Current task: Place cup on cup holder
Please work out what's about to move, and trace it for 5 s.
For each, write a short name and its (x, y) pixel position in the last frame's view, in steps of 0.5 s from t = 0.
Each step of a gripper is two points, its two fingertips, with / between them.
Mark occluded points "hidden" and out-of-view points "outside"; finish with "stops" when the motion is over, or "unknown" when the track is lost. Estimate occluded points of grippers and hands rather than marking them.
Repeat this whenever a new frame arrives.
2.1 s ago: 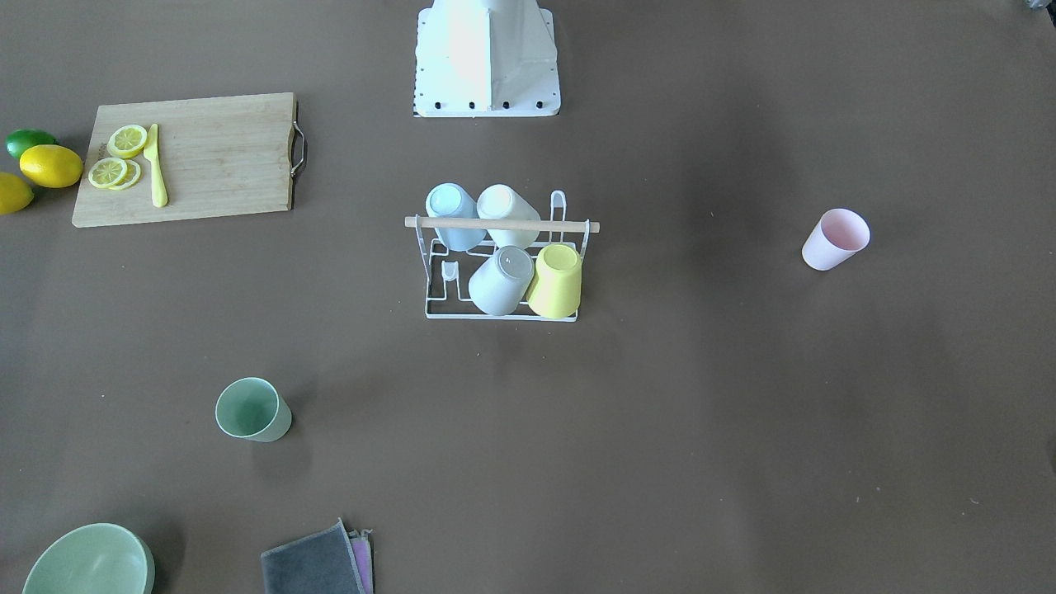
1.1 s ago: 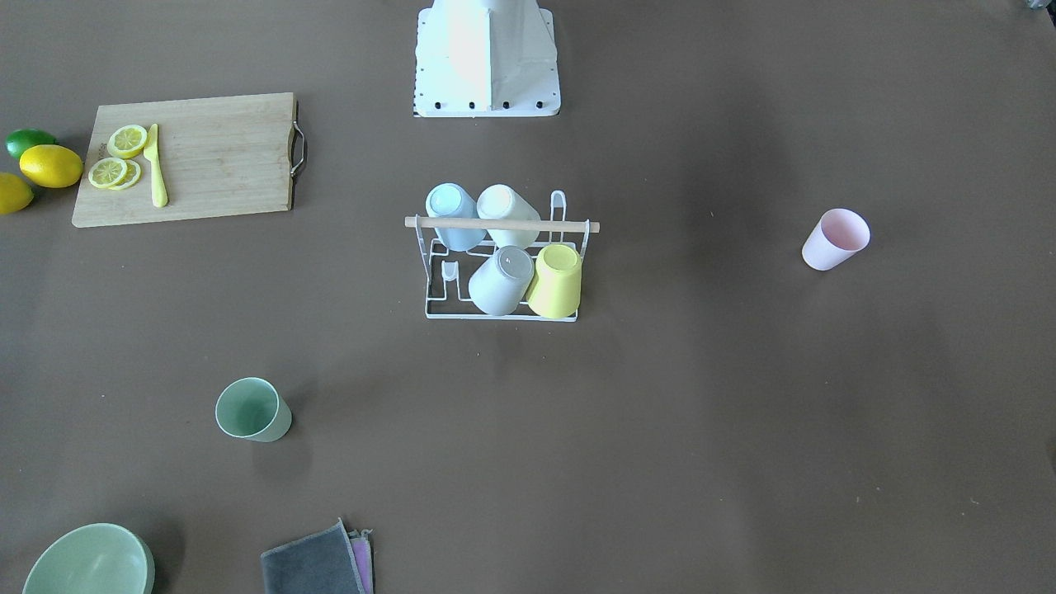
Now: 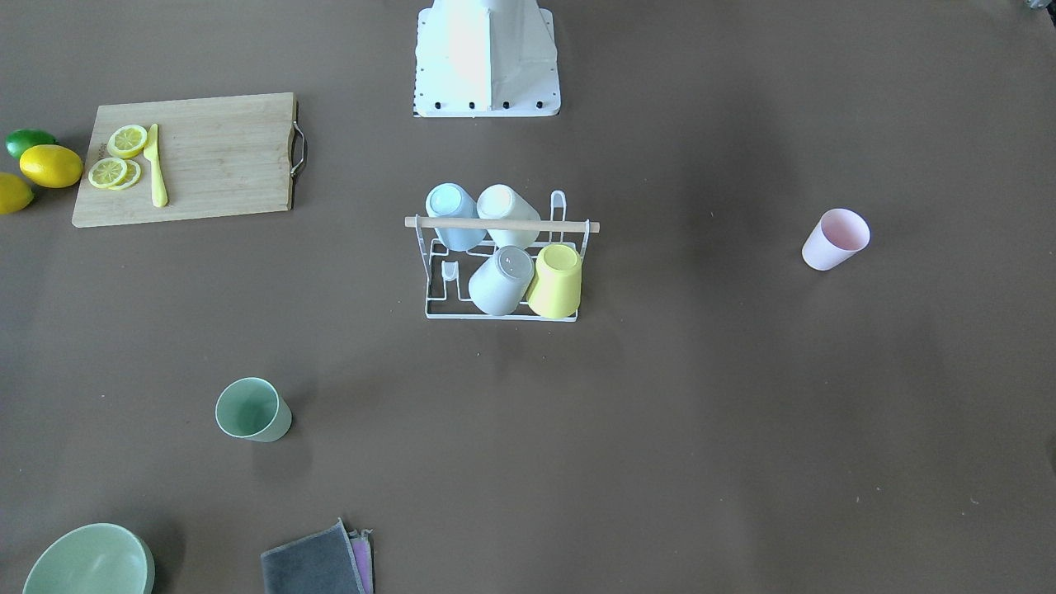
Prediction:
robot's left gripper: outside outside outside outside/(999, 256) (1037, 271)/(963, 266) (910, 278)/(848, 267) (857, 277)/(801, 262) (862, 266)/(807, 248) (851, 257)/(798, 238) (860, 254)/(808, 234) (854, 245)/(809, 228)
robot's right gripper: outside outside outside outside outside (53, 305)/outside (185, 329)/(106, 347) (215, 416)/(130, 434) (237, 454)/(156, 477) (267, 459)/(191, 488) (291, 448)/(221, 477)

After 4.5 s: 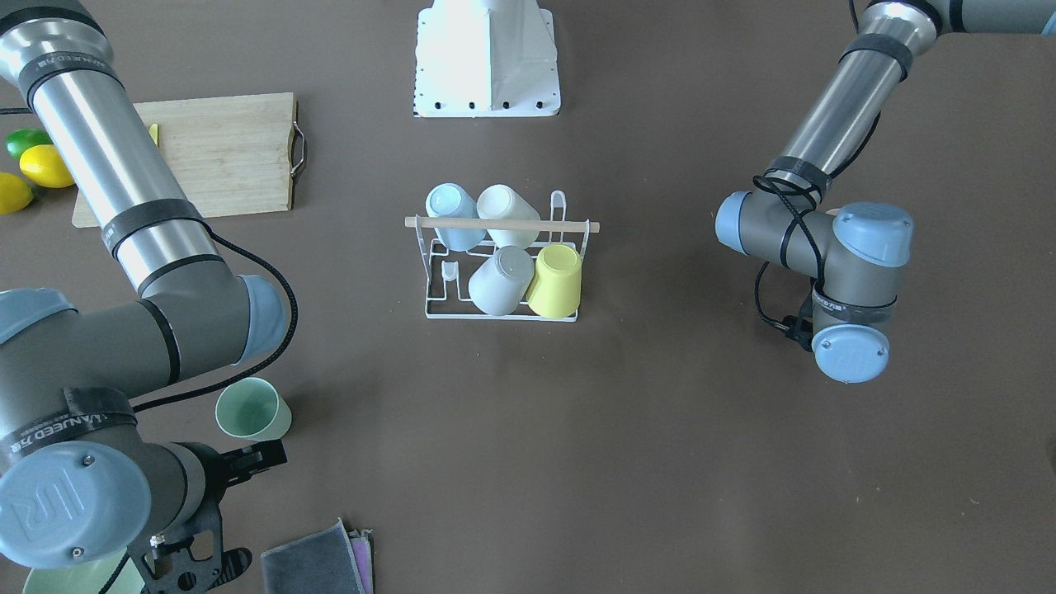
pink cup: hidden hidden hidden hidden (827, 289) (775, 248) (707, 193) (646, 151) (610, 154) (574, 157) (571, 171)
robot's left gripper: (860, 253)/(807, 234) (854, 245)/(810, 228) (868, 245)/(828, 230) (873, 287)/(832, 271) (847, 308)/(808, 282) (778, 277)/(738, 244) (712, 208)/(670, 174) (657, 174)/(613, 142) (610, 180)/(565, 151) (586, 182)/(542, 153) (576, 186)/(533, 158)
robot's right gripper: (268, 460)/(192, 488) (294, 446)/(224, 475) (303, 430)/(237, 461) (297, 414)/(234, 447) (301, 403)/(239, 434) (299, 401)/(238, 432) (303, 399)/(242, 432) (305, 401)/(244, 437) (297, 405)/(236, 443) stops

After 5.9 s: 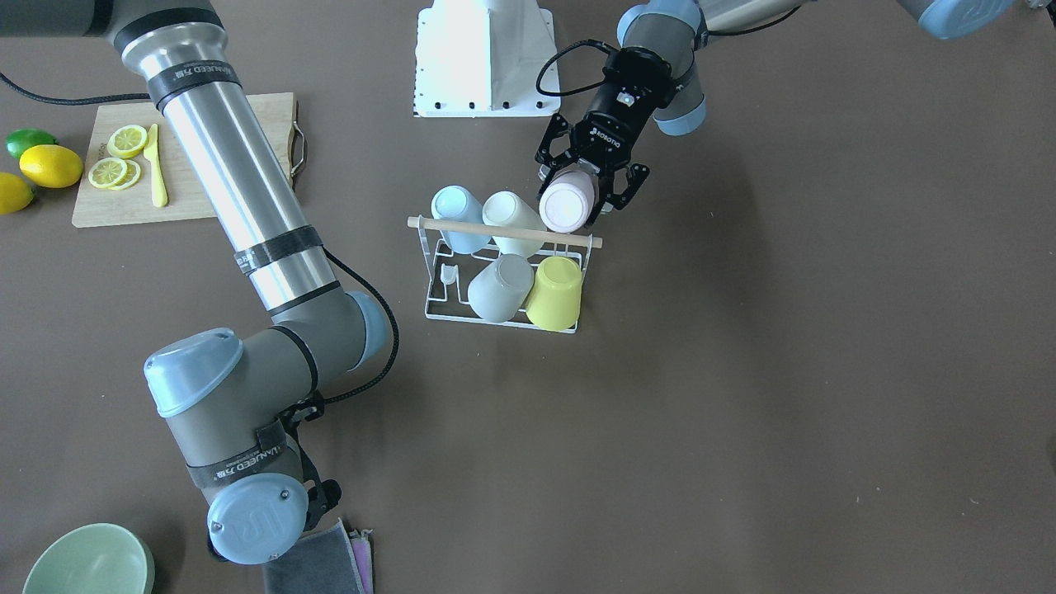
pink cup: (569, 200) (566, 205) (567, 220) stops
green cup: hidden hidden hidden (217, 461) (222, 516) (242, 509) (268, 481) (317, 419) (392, 323) (436, 250) (447, 256)
robot's left gripper: (584, 223)/(539, 197) (579, 230)/(536, 204) (579, 233)/(534, 207) (597, 227)/(540, 193) (680, 216)/(623, 186) (759, 229)/(702, 206) (882, 276)/(820, 264) (1027, 240)/(976, 250) outside/(1052, 208) outside outside
robot's right gripper: (296, 395)/(238, 430) (286, 396)/(242, 423) (262, 416)/(212, 445) (249, 462)/(191, 499) (263, 513)/(196, 556) (271, 533)/(205, 578) (296, 499)/(239, 548) (382, 385)/(346, 443) (437, 288)/(415, 347) (458, 213)/(448, 271) (468, 231)/(457, 287)

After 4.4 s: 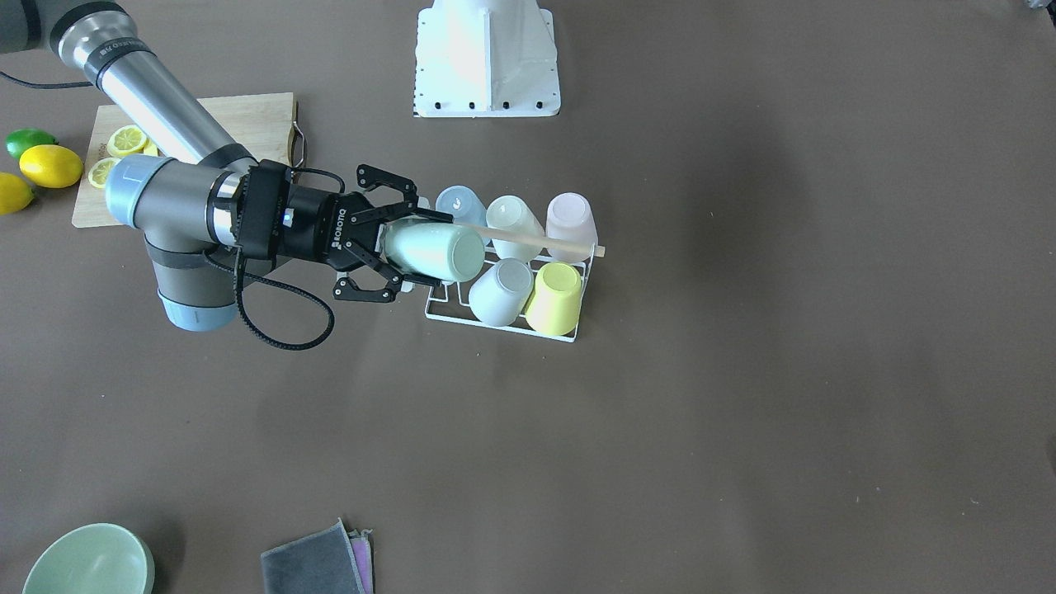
green cup: (434, 249) (445, 255) (455, 261) (466, 267) (463, 267) (460, 267) (459, 267) (459, 267) (448, 274) (443, 279) (445, 283)
robot's right gripper: (456, 224)/(444, 283) (465, 224)/(455, 280) (480, 246)/(468, 301) (489, 243)/(477, 296) (486, 243)/(475, 295) (480, 245)/(469, 297) (480, 246)/(469, 297) (481, 244)/(470, 295) (475, 245)/(463, 296) (464, 237)/(447, 307) (437, 270)/(411, 345)

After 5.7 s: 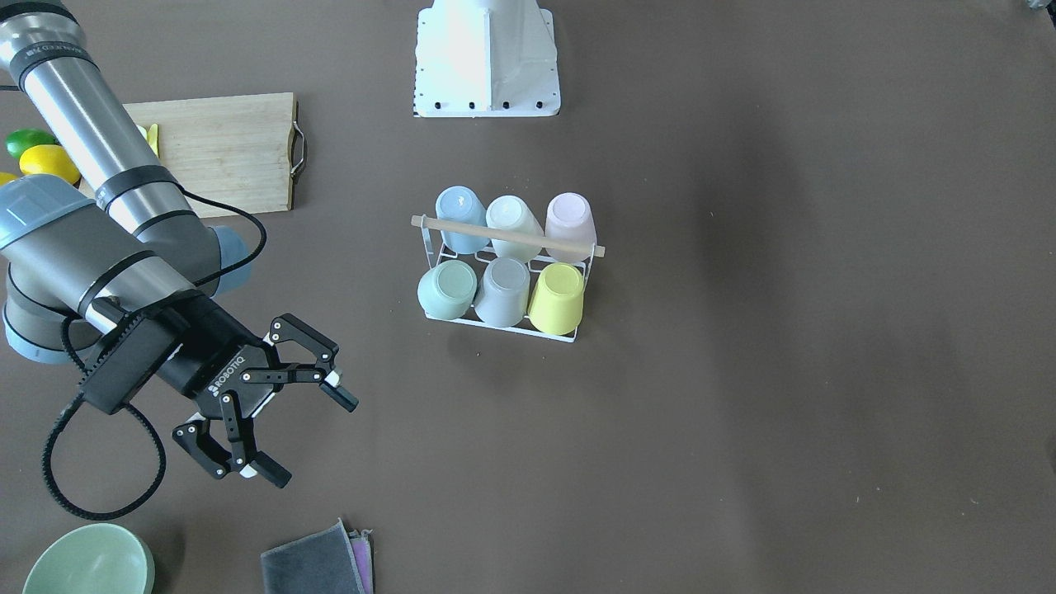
robot's right gripper: (357, 410)/(295, 480) (274, 485)/(191, 524) (165, 479)/(74, 495) (122, 380)/(25, 387) (28, 310)/outside outside outside outside stops

